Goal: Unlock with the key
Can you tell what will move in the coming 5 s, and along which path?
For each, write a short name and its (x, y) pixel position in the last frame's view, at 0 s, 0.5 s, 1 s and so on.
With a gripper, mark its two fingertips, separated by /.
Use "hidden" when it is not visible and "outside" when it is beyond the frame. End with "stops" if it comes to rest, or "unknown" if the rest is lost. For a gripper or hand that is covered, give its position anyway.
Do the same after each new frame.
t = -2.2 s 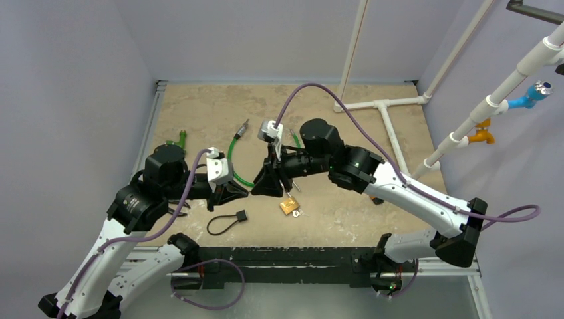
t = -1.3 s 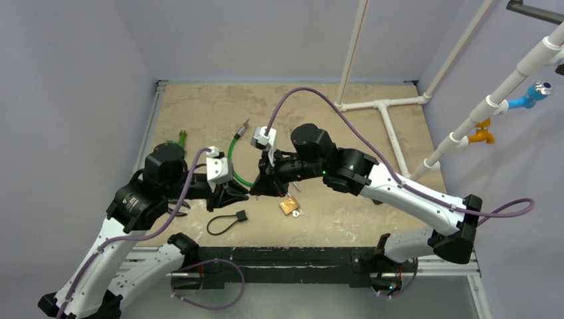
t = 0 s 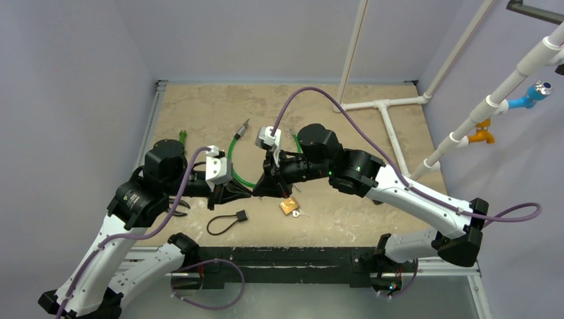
robot's left gripper: (252, 192)/(252, 194) (247, 183)/(247, 184) (244, 182)/(245, 184) (243, 182)/(244, 183) (244, 182)/(244, 184) (244, 182)/(244, 183) (244, 183)/(245, 184) (244, 183)/(245, 184) (245, 182)/(245, 183) (244, 177)/(247, 196) (249, 182)/(250, 197)
robot's right gripper: (253, 192)/(253, 191) (249, 186)/(249, 185) (246, 193)/(249, 183) (255, 179)/(260, 166) (252, 185)/(254, 177) (249, 188)/(250, 182) (248, 190)/(250, 179) (248, 185)/(249, 178) (247, 187)/(247, 186) (250, 188)/(250, 187) (253, 190)/(253, 189)

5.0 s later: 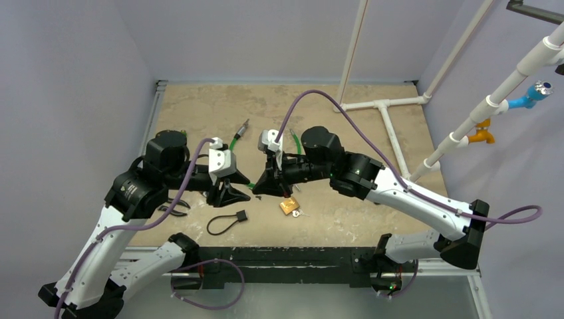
black cable-loop padlock: (227, 222) (227, 222) (227, 222) (227, 222) (227, 222) (227, 222) (227, 222) (227, 222) (227, 222) (229, 219) (215, 191)
small dark keys on a ring: (257, 196) (257, 196) (256, 199) (252, 196) (250, 196) (258, 196) (269, 198) (280, 201) (291, 203) (293, 197) (279, 187)
robot's left gripper: (250, 182)/(251, 196) (252, 190)/(252, 191) (250, 190)/(250, 192) (250, 190)/(250, 191) (250, 190)/(250, 191) (250, 189)/(250, 190) (244, 177)/(248, 210) (237, 200)/(237, 227) (239, 210)/(239, 230) (243, 217)/(243, 223) (242, 168)/(242, 178)
robot's right gripper: (253, 191)/(253, 190) (253, 192)/(253, 191) (253, 198)/(255, 184) (249, 196)/(250, 188) (248, 196)/(248, 188) (252, 191)/(252, 189) (267, 201)/(267, 199) (288, 208)/(289, 207) (291, 200)/(291, 199) (292, 192)/(293, 191) (287, 183)/(287, 182)

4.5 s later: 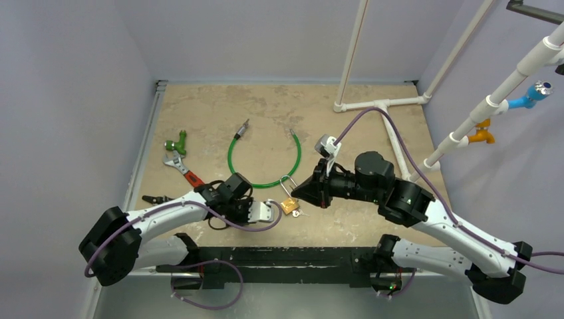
black cable-loop padlock: (229, 218) (214, 189) (204, 171) (206, 168) (206, 161) (204, 157) (201, 153) stops
small dark keys on a ring: (293, 197) (278, 186) (267, 179) (259, 181) (251, 182) (243, 181) (235, 179) (232, 178) stops
robot's left gripper: (244, 218)/(243, 222) (237, 163)/(237, 173) (214, 176)/(217, 184) (216, 179)/(218, 186) (225, 167)/(222, 174) (222, 163)/(219, 170) (221, 160)/(218, 166) (219, 159)/(216, 165) stops
robot's right gripper: (292, 192)/(293, 190) (284, 183)/(285, 182) (268, 180)/(268, 179) (261, 183)/(261, 181) (251, 180)/(251, 178) (239, 180)/(239, 179) (236, 177)/(237, 176) (231, 175)/(232, 173) (230, 174)/(230, 172) stops

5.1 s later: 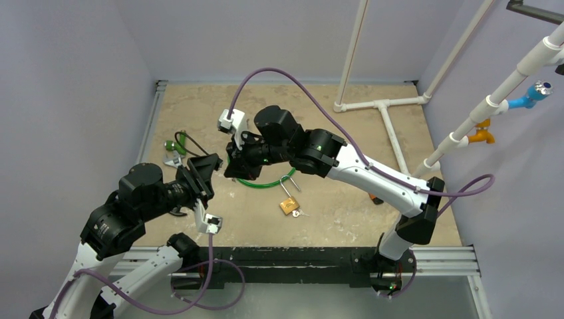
small dark keys on a ring: (228, 178) (229, 179) (229, 179) (225, 179) (222, 179) (222, 178) (222, 178) (220, 177) (219, 177) (219, 177) (217, 172)
robot's right gripper: (225, 174)/(226, 172) (224, 173)/(225, 172) (223, 174)/(224, 172) (220, 173)/(221, 172) (217, 173)/(218, 171) (217, 172)/(218, 171) (217, 171)/(218, 170) (215, 170)/(216, 169) (216, 172)/(217, 171) (216, 169)/(216, 168) (213, 166)/(214, 165)

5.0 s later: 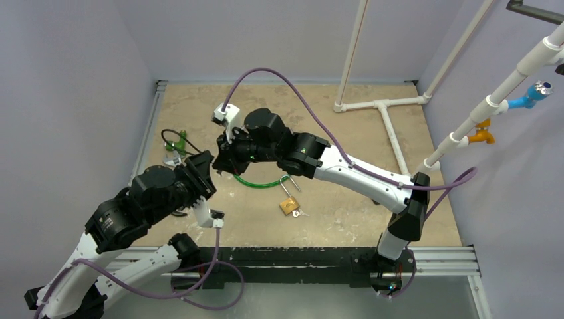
black cable-loop padlock: (187, 146) (188, 146) (190, 147) (192, 148) (195, 152) hidden (225, 216) (233, 218) (237, 220) stops
small dark keys on a ring: (217, 172) (219, 171) (220, 170) (220, 169) (227, 169) (270, 190) (280, 196) hidden hidden (279, 205) (274, 201)
robot's left gripper: (210, 154)/(205, 159) (211, 153)/(206, 159) (212, 151)/(208, 157) (216, 156)/(211, 162) (219, 159)/(214, 166) (223, 163)/(221, 173) (235, 204)/(235, 213) (248, 208)/(248, 216) (250, 209)/(250, 217) (247, 199)/(249, 225) (248, 182)/(249, 208)
robot's right gripper: (213, 165)/(214, 165) (215, 165)/(215, 164) (215, 162)/(216, 161) (218, 166)/(218, 165) (224, 158)/(228, 153) (238, 157)/(242, 152) (277, 198)/(283, 194) (277, 199)/(287, 192) (279, 193)/(282, 191) (278, 197)/(280, 196) (274, 193)/(275, 192)

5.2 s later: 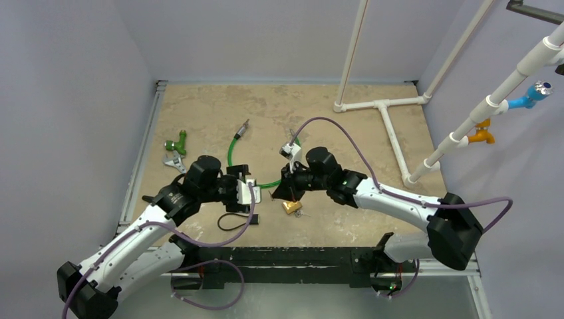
small dark keys on a ring: (272, 198) (266, 200) (265, 202) (265, 201) (265, 200) (267, 198) (267, 197) (272, 197) (276, 197) (294, 215) (297, 213)
robot's left gripper: (250, 175)/(252, 200) (259, 189)/(256, 202) (262, 183)/(259, 205) (262, 196)/(262, 198) (261, 195)/(261, 196) (263, 191)/(263, 192) (263, 189)/(263, 190) (263, 189)/(263, 190) (256, 177)/(257, 208) (253, 206)/(246, 233) (250, 213)/(247, 227)
robot's right gripper: (272, 196)/(273, 195) (265, 195)/(265, 195) (266, 197)/(266, 196) (266, 198)/(266, 197) (269, 196)/(272, 186) (265, 192)/(267, 184) (265, 196)/(266, 191) (266, 193)/(266, 192) (276, 196)/(276, 195) (292, 212)/(292, 211) (296, 208)/(296, 208)

